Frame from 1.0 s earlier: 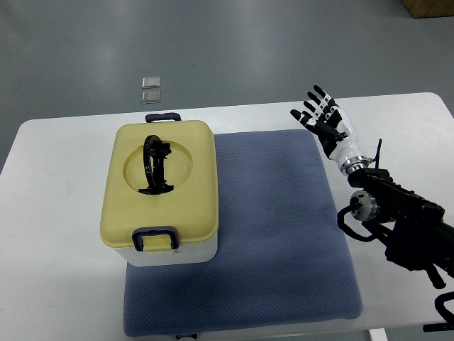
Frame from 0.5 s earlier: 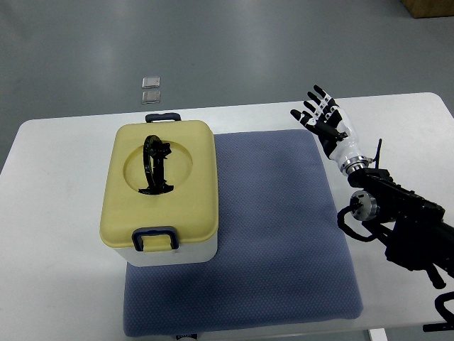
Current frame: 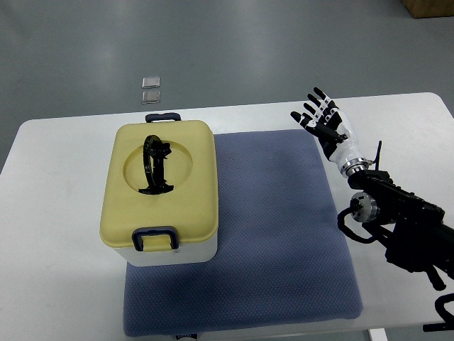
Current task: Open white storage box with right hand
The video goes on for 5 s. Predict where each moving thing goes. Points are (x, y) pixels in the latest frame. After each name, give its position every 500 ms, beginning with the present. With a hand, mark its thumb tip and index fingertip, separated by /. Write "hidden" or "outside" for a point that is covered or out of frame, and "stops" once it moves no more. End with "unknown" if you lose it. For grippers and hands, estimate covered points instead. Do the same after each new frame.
yellow lid with black handle: (160, 180) (160, 180) (160, 180) (160, 180) (160, 180) (160, 180) (160, 180) (162, 180) (159, 152) (212, 104) (307, 115)
white and black robot hand: (292, 114)/(316, 89) (295, 112)/(317, 87) (251, 121)/(237, 92) (207, 130)/(157, 97) (179, 141)/(113, 112) (174, 154)/(124, 142) (170, 167)/(135, 172) (171, 166)/(151, 175) (169, 135)/(145, 144) (225, 86)/(203, 90) (324, 96)/(304, 97)

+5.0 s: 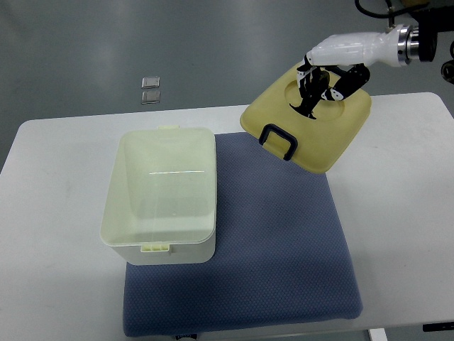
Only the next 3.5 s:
yellow lid with black handle: (307, 115) (298, 165) (279, 182) (272, 189) stops
white and black robot hand: (324, 96)/(304, 97) (314, 148)/(297, 152) (290, 168)/(273, 171) (280, 179)/(261, 178) (282, 180)/(249, 164) (291, 143)/(255, 96) (315, 89)/(318, 33) (340, 85)/(360, 40)

